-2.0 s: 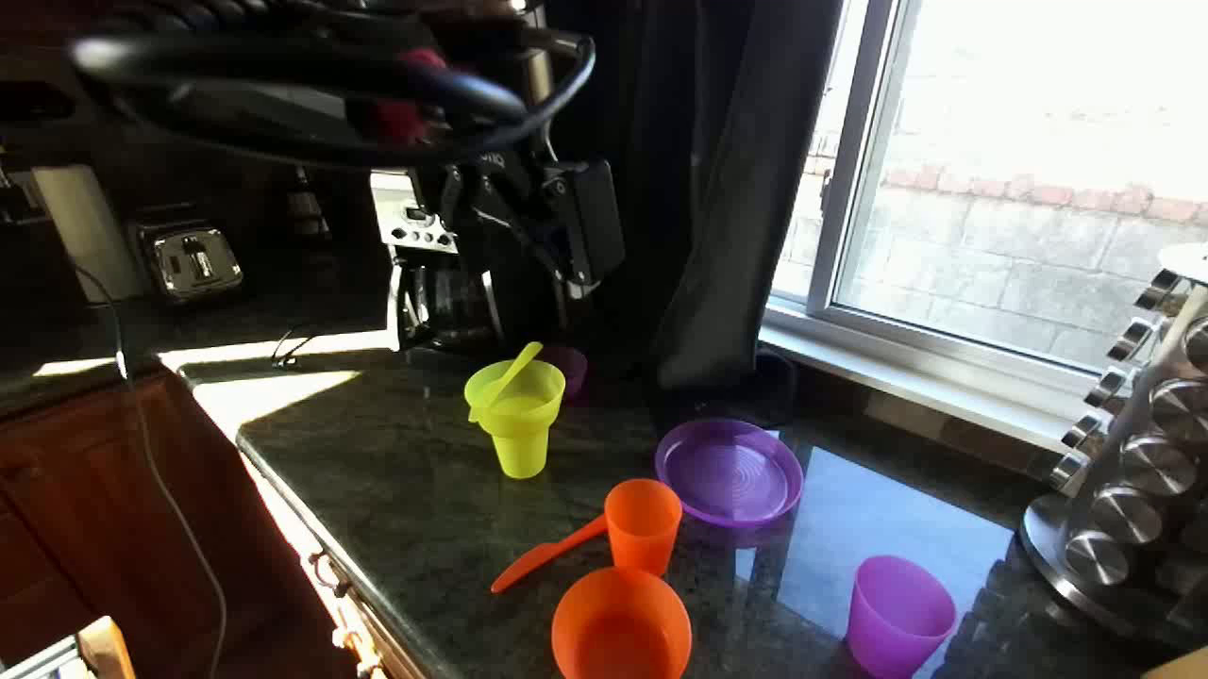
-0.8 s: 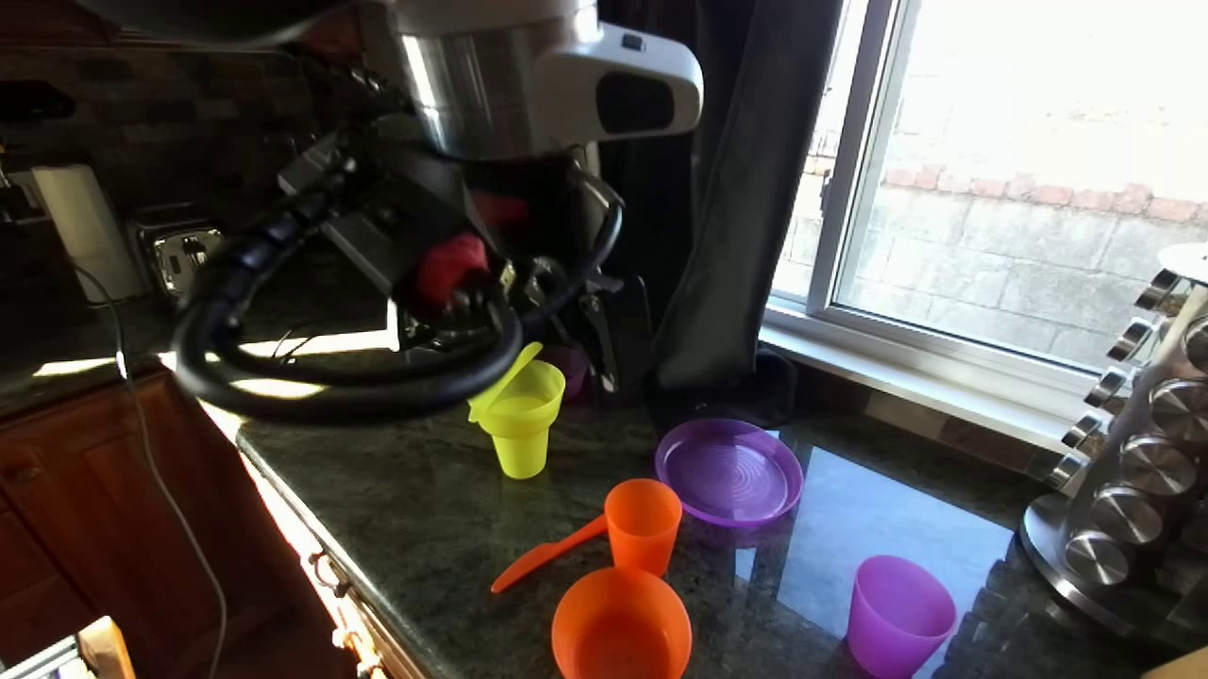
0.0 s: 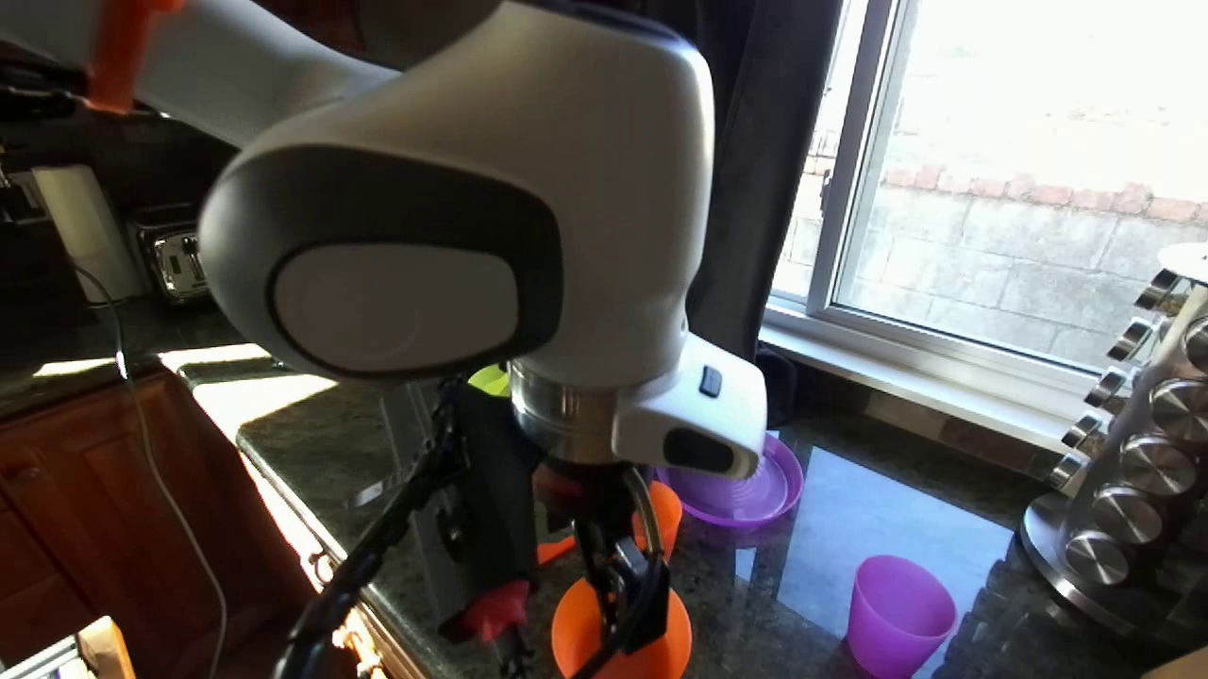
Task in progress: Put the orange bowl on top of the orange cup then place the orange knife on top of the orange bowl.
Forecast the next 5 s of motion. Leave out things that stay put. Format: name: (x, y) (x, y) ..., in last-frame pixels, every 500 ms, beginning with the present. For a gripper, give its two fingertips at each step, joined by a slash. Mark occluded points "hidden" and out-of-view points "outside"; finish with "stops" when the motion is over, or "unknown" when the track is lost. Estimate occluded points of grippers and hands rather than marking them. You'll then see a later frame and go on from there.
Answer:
orange bowl: (621, 632) (621, 632) (621, 632) (625, 630) (645, 618) (629, 588) (608, 554) (591, 517) (621, 436) (651, 433) (662, 446)
gripper: (616, 630)/(562, 530) outside/(593, 603) outside/(624, 612) outside/(646, 637) (675, 662)/(672, 656) outside (655, 675)/(651, 671) (654, 552)/(651, 550) (671, 475)/(668, 473) (699, 471)/(697, 469) (704, 489)/(701, 487)

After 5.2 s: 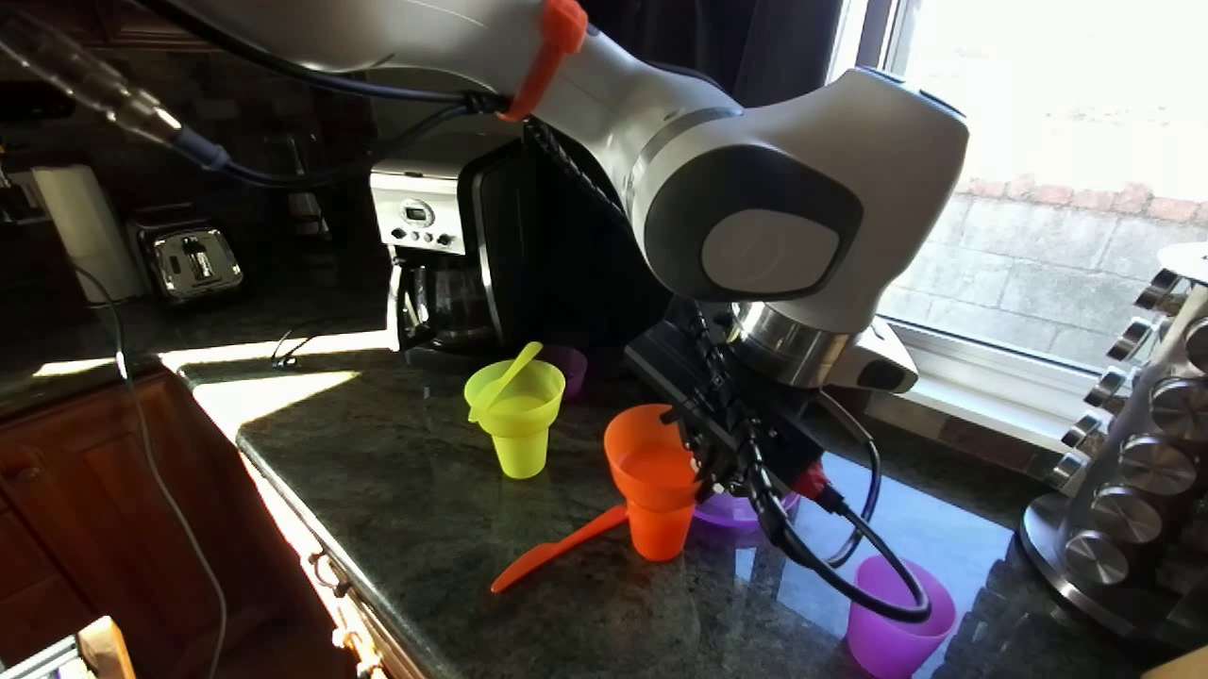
gripper: (703, 499)/(700, 496) (704, 504)/(701, 501) (702, 502)/(699, 499) (702, 508)/(699, 506) (704, 513)/(693, 501) (727, 528)/(678, 476) (717, 522)/(646, 451) (642, 536)/(567, 462) (613, 524)/(539, 457) (635, 526)/(561, 462) (596, 525)/(536, 467)

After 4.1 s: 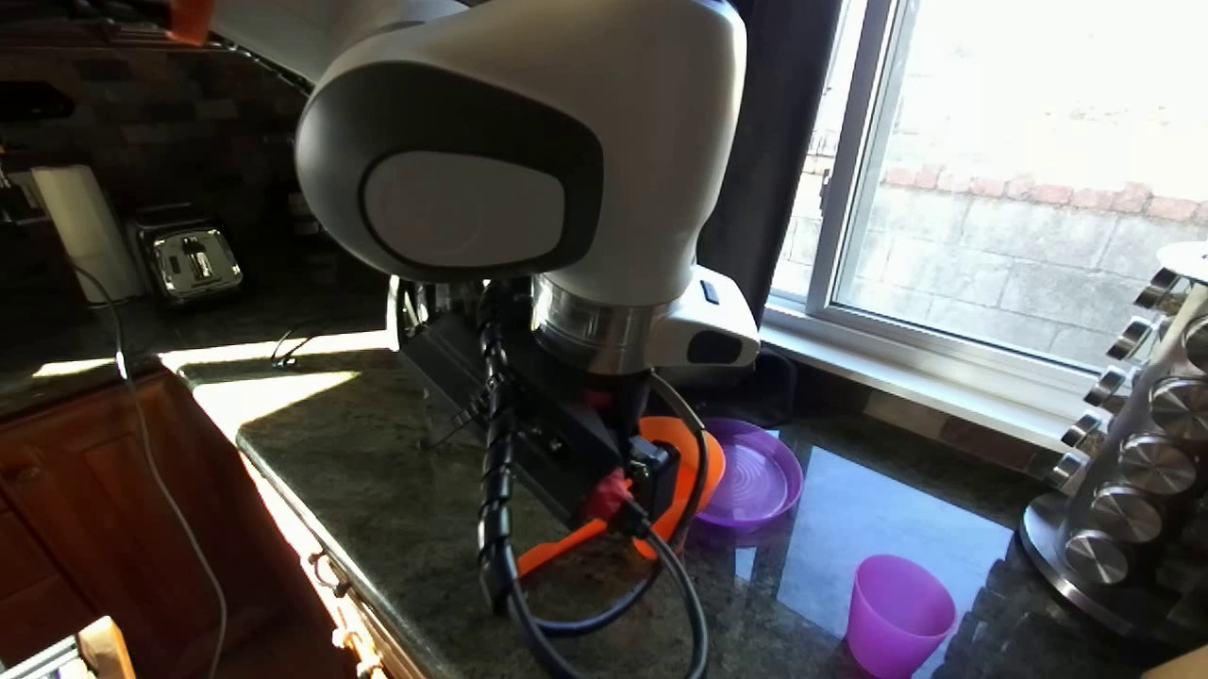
gripper: (615, 525)/(541, 457) (641, 522)/(567, 461) (590, 529)/(533, 470) (584, 540)/(538, 477) (578, 551)/(536, 489) (573, 561)/(532, 499) (571, 563)/(532, 501) (571, 566)/(532, 505) (578, 561)/(542, 505) (571, 553)/(557, 529) (576, 551)/(562, 530)

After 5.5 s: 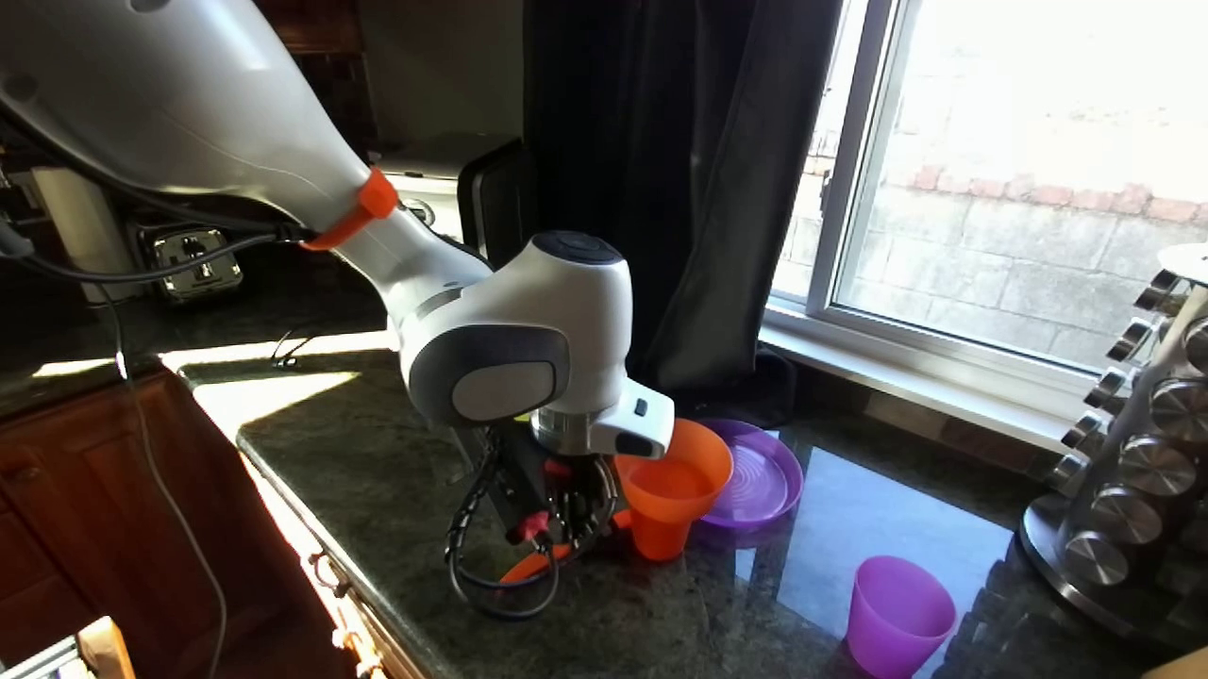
orange plastic knife: (564, 549) (541, 554) (518, 559) (508, 543) (499, 524) (517, 487) (566, 435) (618, 413) (646, 424) (644, 442) (646, 448)
gripper: (579, 551)/(571, 539) (569, 549)/(563, 540) (538, 555)/(532, 545) (511, 569)/(504, 560) (507, 544)/(499, 535) (533, 481)/(523, 474) (587, 428)/(575, 421) (643, 406)/(630, 400) (670, 418)/(657, 413) (666, 438)/(653, 433) (665, 451)/(652, 445)

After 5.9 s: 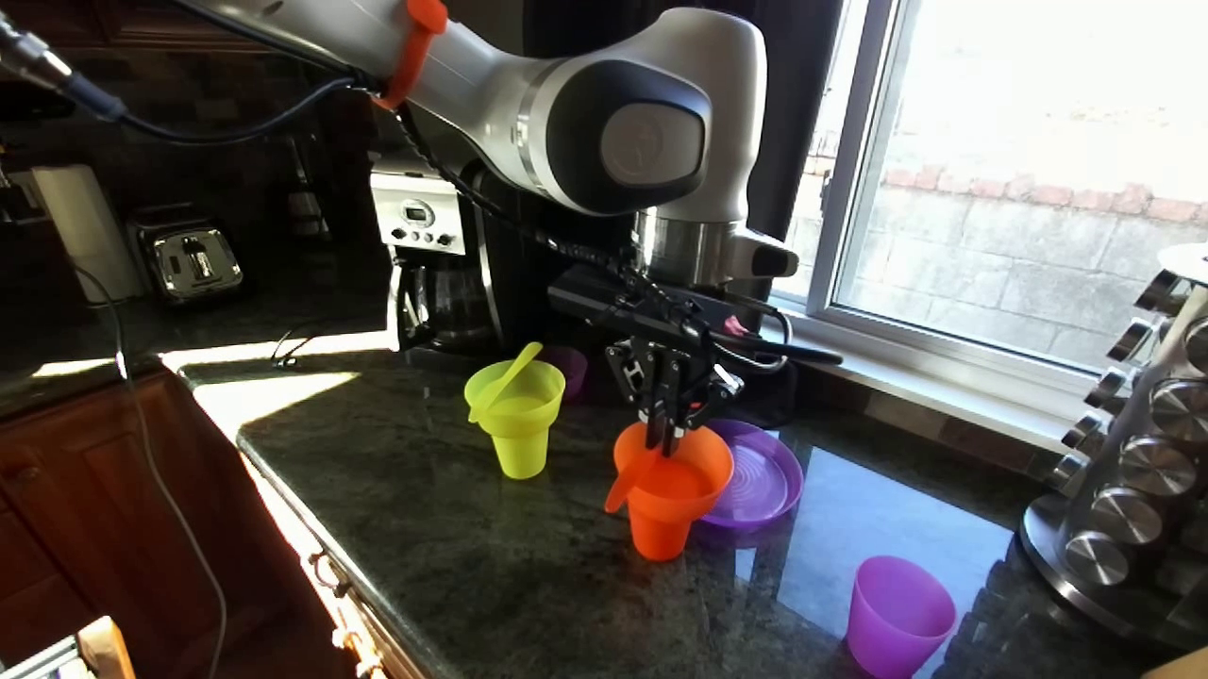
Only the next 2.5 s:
gripper: (670, 453)/(658, 447) (679, 461)/(647, 446) (700, 452)/(627, 417) (676, 433)/(602, 395) (659, 417)/(589, 379) (636, 403)/(578, 359)

